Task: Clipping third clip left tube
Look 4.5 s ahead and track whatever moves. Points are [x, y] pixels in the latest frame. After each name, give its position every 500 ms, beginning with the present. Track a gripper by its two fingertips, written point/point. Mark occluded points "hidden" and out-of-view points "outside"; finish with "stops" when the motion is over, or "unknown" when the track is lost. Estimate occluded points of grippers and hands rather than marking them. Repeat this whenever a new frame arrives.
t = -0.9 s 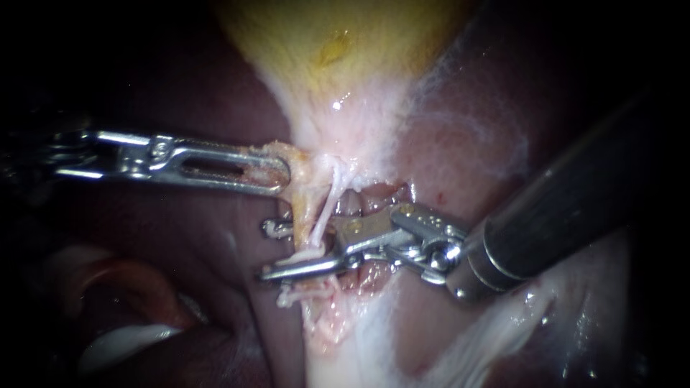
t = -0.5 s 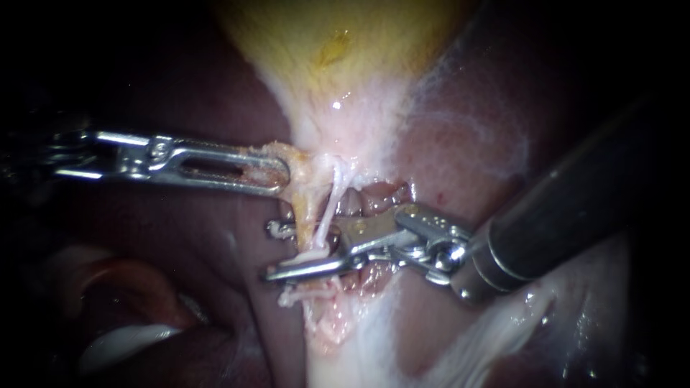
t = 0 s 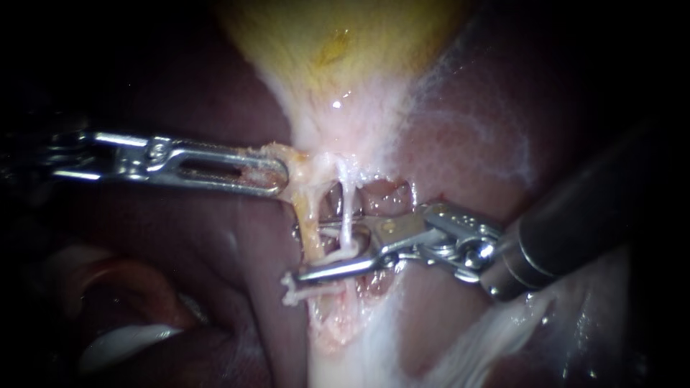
white surgical clip: [329, 241] [367, 236] [398, 226] [399, 224] [365, 233] [339, 239] [303, 238] [300, 234] [298, 229] [295, 224]
right gripper: [293, 278]/[295, 228] [331, 272]/[333, 220] [364, 260]/[363, 207] [366, 259]/[364, 204] [329, 267]/[332, 212] [305, 273]/[307, 219] [268, 273]/[270, 214] [265, 259]/[266, 215] [262, 245]/[263, 215] [259, 231]/[260, 216]

